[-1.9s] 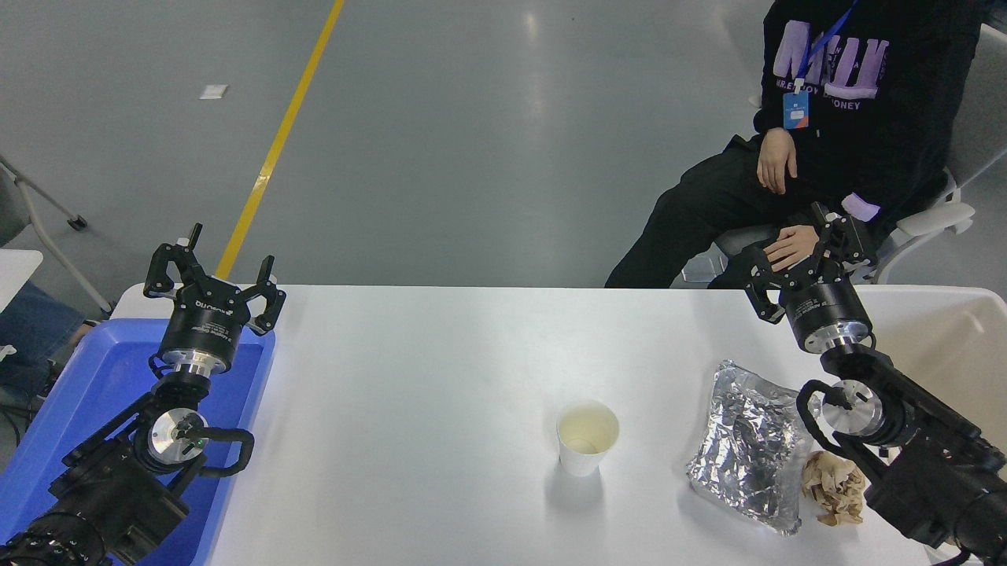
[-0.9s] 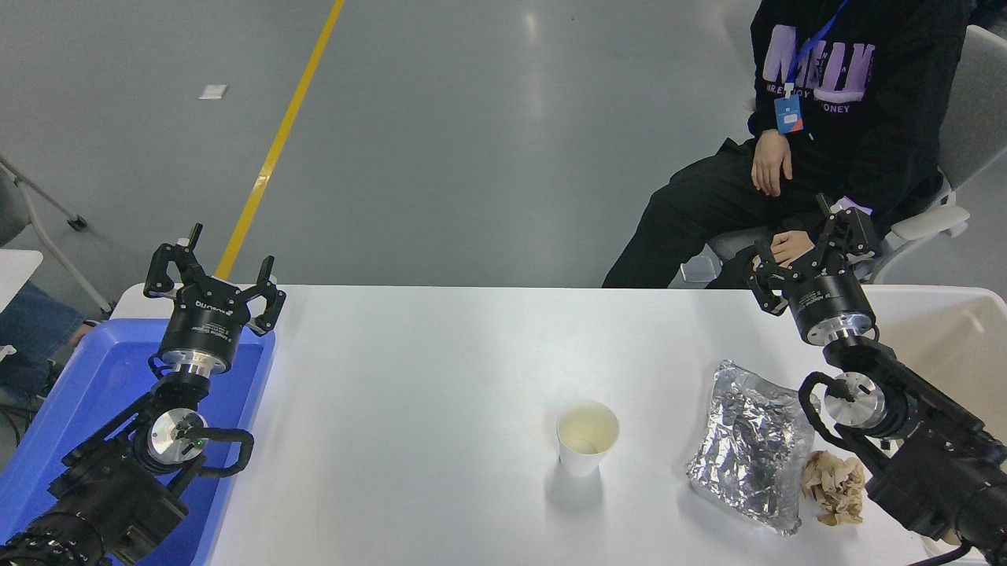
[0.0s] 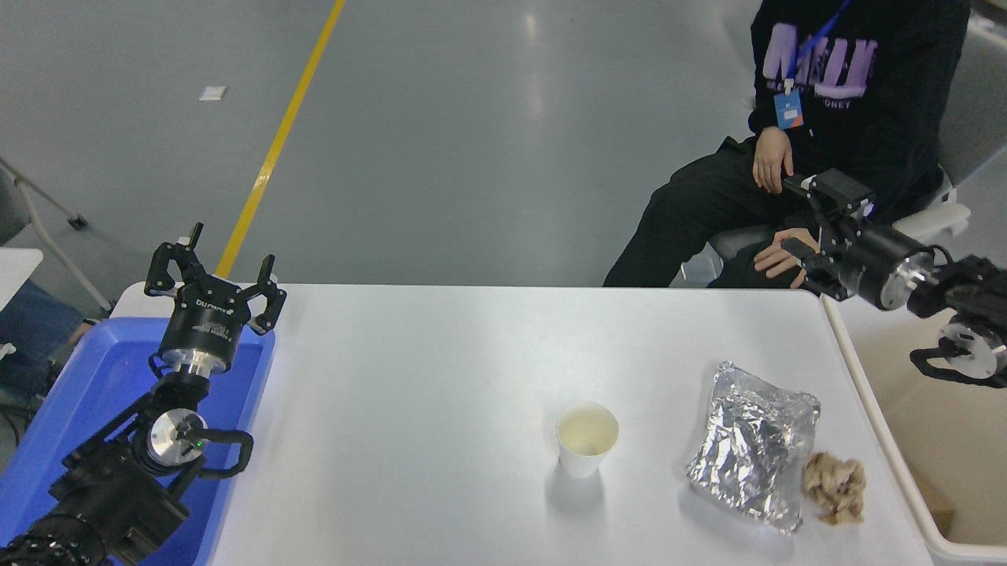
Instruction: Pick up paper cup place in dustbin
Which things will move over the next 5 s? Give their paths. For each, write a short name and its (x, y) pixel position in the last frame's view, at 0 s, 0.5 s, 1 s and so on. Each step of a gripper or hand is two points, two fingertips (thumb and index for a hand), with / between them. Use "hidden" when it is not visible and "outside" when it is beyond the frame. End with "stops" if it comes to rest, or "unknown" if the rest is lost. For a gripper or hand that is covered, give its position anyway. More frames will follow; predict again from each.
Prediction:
robot's right gripper: (752, 190)/(769, 243) (684, 217)/(746, 240) (631, 204)/(711, 197) (660, 193)/(745, 178) (662, 205)/(746, 193) (593, 323)/(658, 314) (608, 374)/(662, 367) (615, 425)/(666, 418) (599, 440)/(646, 436) (594, 423)/(640, 421) (595, 430)/(641, 428)

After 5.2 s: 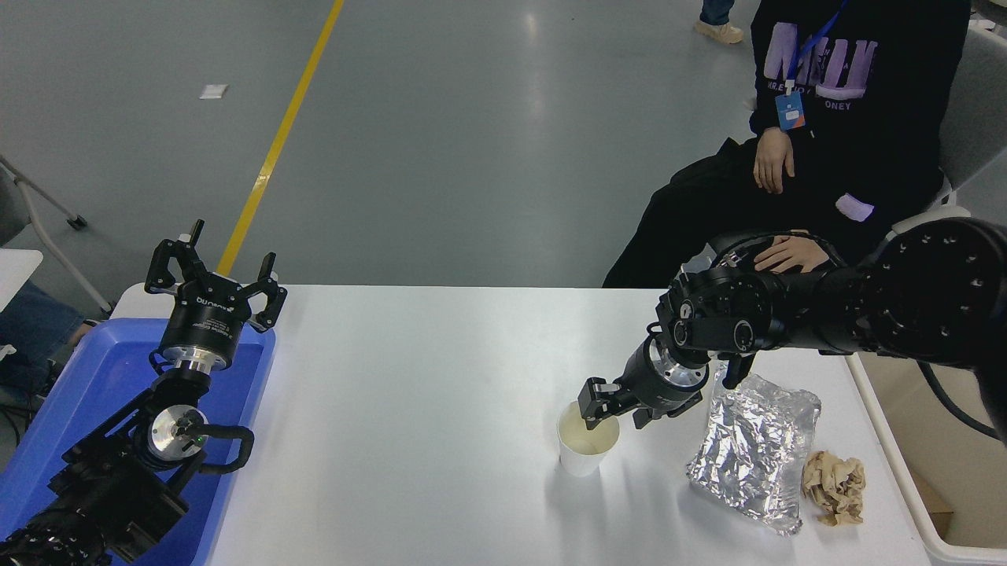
white paper cup: (587, 439) (587, 439) (573, 440) (592, 409) (636, 338) (690, 281) (785, 242) (930, 284) (994, 374) hidden (991, 393)
left hand: (791, 176)/(779, 193) (791, 176)/(779, 193) (791, 176)/(779, 193) (791, 176)/(779, 193) outside outside (785, 178)/(774, 193) (765, 143)/(750, 157) (717, 159)/(707, 165) (703, 126)/(688, 137) (719, 172)/(706, 184)
right hand: (774, 239)/(754, 259) (774, 239)/(754, 259) (774, 239)/(754, 259) (779, 238)/(761, 259) (790, 245)/(773, 267) (818, 251)/(802, 271) (879, 238)/(869, 247) (882, 226)/(879, 241) (815, 233)/(806, 248) (754, 209)/(732, 237) (764, 226)/(747, 248)
robot's right gripper: (596, 429)/(638, 428) (612, 441)/(612, 441) (603, 449)/(603, 449) (619, 429)/(619, 429) (681, 325)/(681, 325) (709, 285)/(709, 285) (800, 252)/(800, 252) (1000, 294)/(1000, 294) outside outside outside

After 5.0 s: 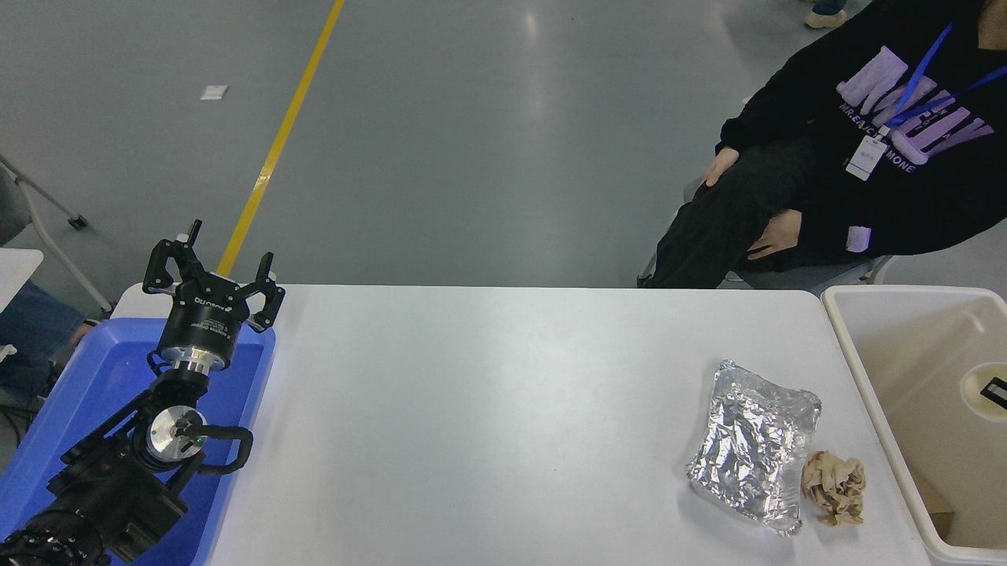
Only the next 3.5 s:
left hand: (719, 173)/(707, 186) (808, 122)/(823, 159) (813, 172)/(811, 202) (808, 155)/(805, 196) (807, 155)/(804, 195) (807, 156)/(804, 195) (808, 155)/(809, 192) (810, 154)/(817, 187)
right hand: (765, 226)/(747, 248) (835, 130)/(817, 152) (808, 163)/(800, 191) (807, 161)/(801, 193) (807, 160)/(800, 192) (807, 162)/(799, 193) (814, 158)/(802, 188) (824, 152)/(806, 178)
robot's right gripper: outside (999, 413)/outside (1001, 403)/outside (983, 384)/outside (949, 363)/outside (891, 342)/(992, 363) (808, 315)/(905, 325) (778, 306)/(871, 314)

